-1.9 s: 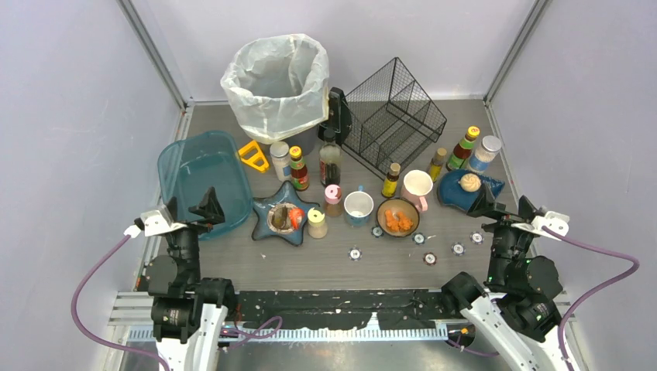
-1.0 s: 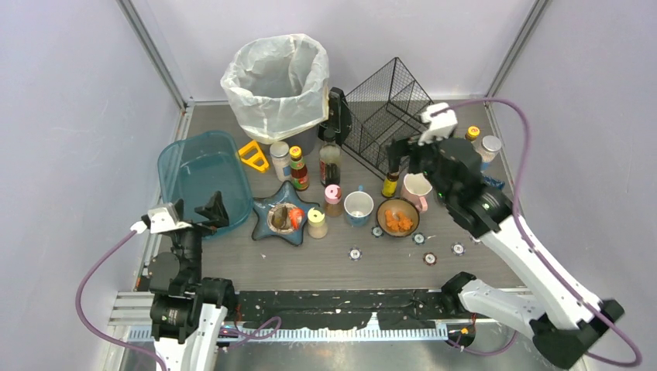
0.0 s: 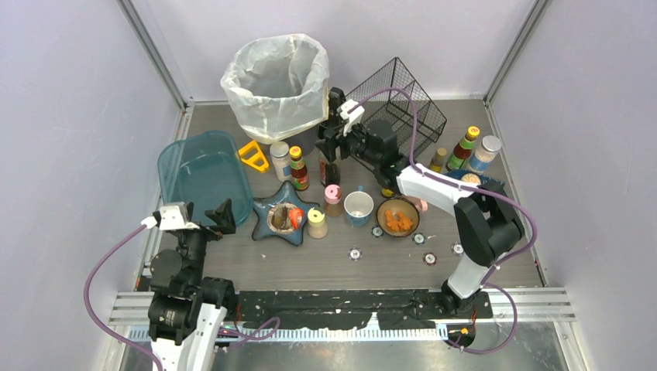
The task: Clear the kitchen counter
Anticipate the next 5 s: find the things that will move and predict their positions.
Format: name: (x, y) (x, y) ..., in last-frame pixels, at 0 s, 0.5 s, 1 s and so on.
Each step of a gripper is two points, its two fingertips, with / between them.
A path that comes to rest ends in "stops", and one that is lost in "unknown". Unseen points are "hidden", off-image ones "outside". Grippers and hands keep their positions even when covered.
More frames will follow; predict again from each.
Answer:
tall clear bottle of dark sauce with black cap: (330, 161) (330, 161) (338, 161) (374, 102) (397, 65) (397, 70) (396, 77) (395, 87) stops
robot's right gripper: (316, 144)/(332, 130) (318, 145)/(327, 137) (327, 141)/(334, 134) (361, 61)/(372, 52) (387, 26)/(398, 20) (391, 34)/(401, 30) (392, 49)/(401, 45) (392, 63)/(401, 59) (394, 65)/(402, 60) (393, 66)/(412, 57) (404, 64)/(431, 55)

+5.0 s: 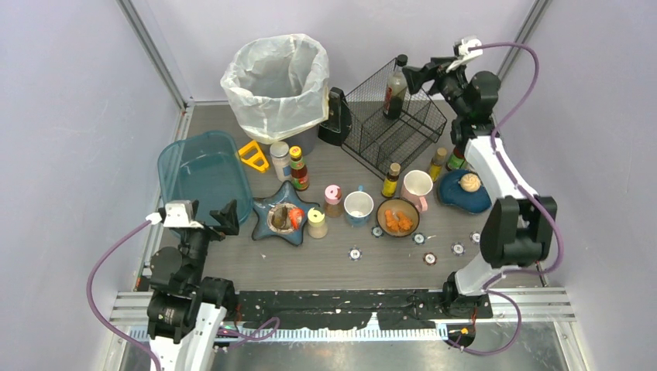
red sauce bottle with yellow cap: (299, 169) (299, 169) (299, 169) (299, 169) (300, 169) (310, 157) (329, 135) (369, 94) (382, 77) (380, 96) (380, 106)
robot's left gripper: (199, 199)/(234, 198) (206, 199)/(240, 200) (214, 198)/(247, 199) stops
robot's right gripper: (405, 68)/(431, 59) (371, 137)/(395, 125) (331, 165)/(350, 147) (299, 168)/(315, 149) (288, 162)/(298, 148) (300, 167)/(306, 158) (316, 133)/(324, 124) (365, 74)/(377, 67) (375, 56)/(387, 51) (375, 83)/(385, 79) (374, 91)/(384, 86)

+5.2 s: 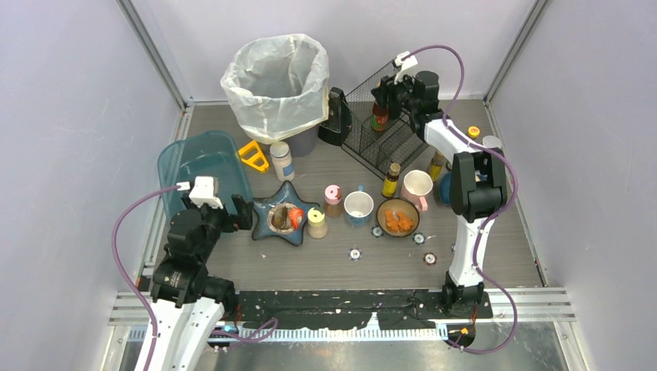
red sauce bottle with yellow cap and green label: (462, 150) (462, 150) (462, 150) (462, 150) (462, 150) (462, 149) (454, 134) (446, 118) (428, 104) (379, 95) (371, 87)
robot's right gripper: (373, 91)/(386, 85) (376, 85)/(399, 75) (422, 85)/(456, 83) (460, 128)/(494, 138) (464, 136)/(486, 144) (458, 135)/(477, 140) (462, 135)/(474, 138) (471, 120)/(485, 124) (427, 80)/(441, 77) (374, 77)/(385, 72) (366, 68)/(376, 64)

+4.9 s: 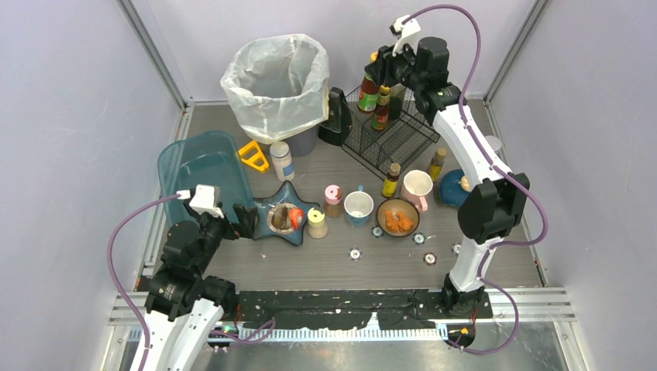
red sauce bottle with yellow cap and green label: (371, 85) (371, 99) (371, 114) stops
white jar with blue label and silver lid: (281, 161) (281, 161) (281, 161) (281, 161) (281, 161) (281, 161) (281, 161) (281, 161) (285, 159) (291, 159) (315, 179)
robot's left gripper: (223, 203)/(256, 207) (224, 203)/(256, 207) (224, 203)/(256, 207) (224, 203)/(256, 207) (224, 200)/(256, 203) (255, 186)/(285, 185) (264, 173)/(292, 170) (270, 159)/(296, 154) (276, 161)/(293, 158) (282, 148)/(300, 154) (311, 171)/(324, 185)
robot's right gripper: (366, 68)/(377, 63) (366, 97)/(376, 92) (368, 104)/(377, 99) (364, 98)/(379, 91) (381, 96)/(411, 85) (403, 152)/(432, 149) (411, 159)/(439, 156) (409, 161)/(437, 157) (409, 160)/(438, 157) (391, 171)/(417, 160) (355, 194)/(371, 170)

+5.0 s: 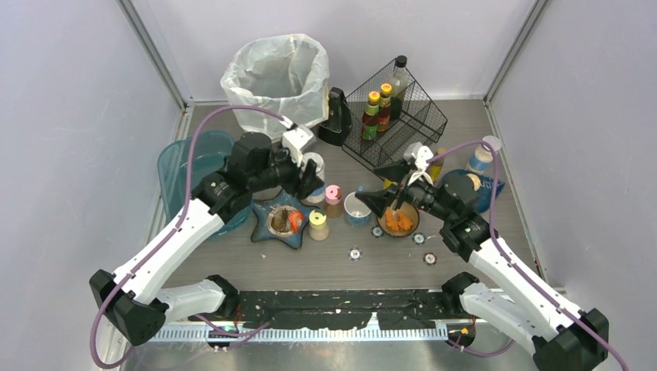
white jar with blue label and silver lid: (314, 177) (321, 201) (324, 220) (325, 224) (325, 224) (326, 224) (329, 217) (347, 178) (390, 123) (416, 89) (416, 94)
robot's left gripper: (309, 168)/(323, 182) (326, 194)/(332, 214) (326, 213)/(325, 235) (327, 216)/(326, 238) (329, 215)/(328, 237) (329, 216)/(328, 238) (326, 198)/(329, 234) (298, 174)/(314, 207) (214, 171)/(250, 176) (190, 181)/(228, 179) (190, 180)/(228, 178)
robot's right gripper: (357, 193)/(373, 169) (338, 211)/(347, 179) (333, 232)/(333, 195) (330, 235)/(328, 201) (327, 232)/(326, 203) (327, 229)/(325, 205) (327, 225)/(327, 201) (342, 174)/(351, 154) (392, 98)/(410, 89) (414, 72)/(432, 68) (413, 78)/(430, 75)

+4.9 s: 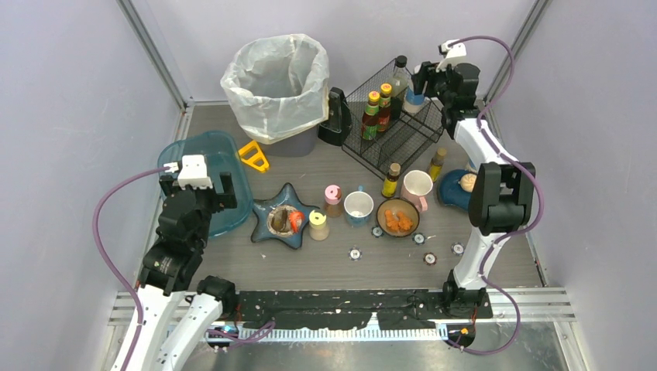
white jar with blue label and silver lid: (417, 90) (413, 105) (413, 109) stops
white jar with blue label and silver lid: (483, 154) (483, 154) (483, 154) (483, 154) (483, 154) (483, 154) (483, 154) (483, 154) (473, 118) (441, 104) (405, 110)
robot's right gripper: (413, 76)/(431, 74) (408, 95)/(425, 92) (411, 97)/(428, 93) (413, 98)/(439, 93) (458, 83)/(492, 88) (488, 123)/(517, 138) (477, 142)/(503, 155) (482, 146)/(499, 153) (475, 121)/(493, 127) (425, 87)/(444, 84) (401, 99)/(417, 95)

